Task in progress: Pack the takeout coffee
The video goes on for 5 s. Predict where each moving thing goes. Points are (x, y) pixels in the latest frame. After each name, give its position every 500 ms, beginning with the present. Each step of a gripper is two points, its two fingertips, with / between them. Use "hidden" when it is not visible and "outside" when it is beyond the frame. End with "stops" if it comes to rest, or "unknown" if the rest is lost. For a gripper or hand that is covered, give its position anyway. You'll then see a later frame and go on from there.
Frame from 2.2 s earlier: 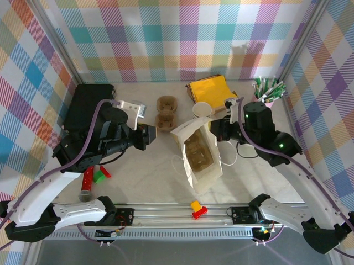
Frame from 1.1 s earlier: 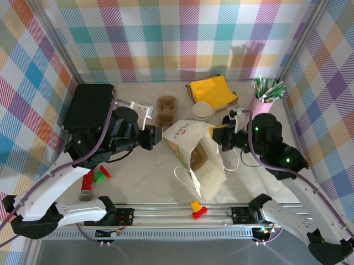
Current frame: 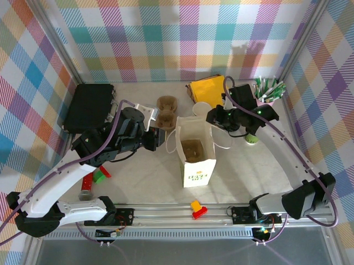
robot's left gripper: (159, 132)/(164, 133) (157, 132)/(163, 134) (156, 135)/(165, 138) (147, 136)/(161, 139) (118, 138)/(140, 140) (110, 138)/(134, 139) (114, 136)/(138, 139) (117, 136)/(140, 140) stops
robot's right gripper: (208, 119)/(211, 121) (211, 105)/(224, 111) (247, 108)/(268, 115) (250, 118)/(270, 125) (249, 120)/(268, 126) (247, 124)/(266, 129) (249, 124)/(268, 129) (252, 126)/(267, 130) stops

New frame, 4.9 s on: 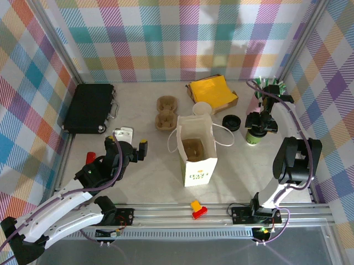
green coffee cup with black lid: (255, 134) (252, 134) (249, 134) (245, 128) (240, 118) (216, 118) (200, 127) (195, 144) (197, 149) (199, 148) (201, 146)
robot's left gripper: (118, 137)/(141, 140) (117, 137)/(140, 140) (117, 139)/(140, 141) (122, 137)/(144, 139) (124, 141)/(144, 141) (126, 144)/(145, 144) (132, 145)/(150, 145) (150, 161)/(164, 167) (168, 177)/(178, 188) (179, 176)/(189, 188) (187, 170)/(197, 180)
robot's right gripper: (250, 128)/(266, 131) (250, 128)/(265, 131) (245, 130)/(260, 132) (238, 121)/(254, 121) (236, 113)/(254, 112) (213, 107)/(231, 104) (196, 128)/(213, 123) (191, 142)/(208, 138) (193, 150)/(209, 146) (192, 151)/(208, 148) (195, 146)/(211, 143)

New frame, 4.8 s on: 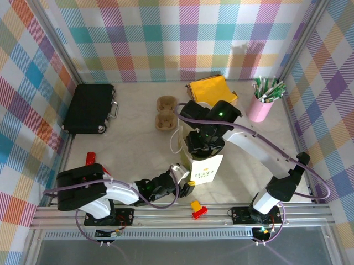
robot's left gripper: (184, 172)/(194, 182) (189, 168)/(199, 179) (189, 168)/(198, 181) (180, 164)/(190, 178) (166, 163)/(177, 177) stops
robot's right gripper: (195, 147)/(210, 145) (196, 143)/(211, 141) (194, 142)/(209, 139) (195, 141)/(210, 137) (195, 144)/(209, 139) (196, 146)/(210, 141) (196, 148)/(209, 143) (196, 150)/(209, 145) (198, 151)/(211, 146) stops

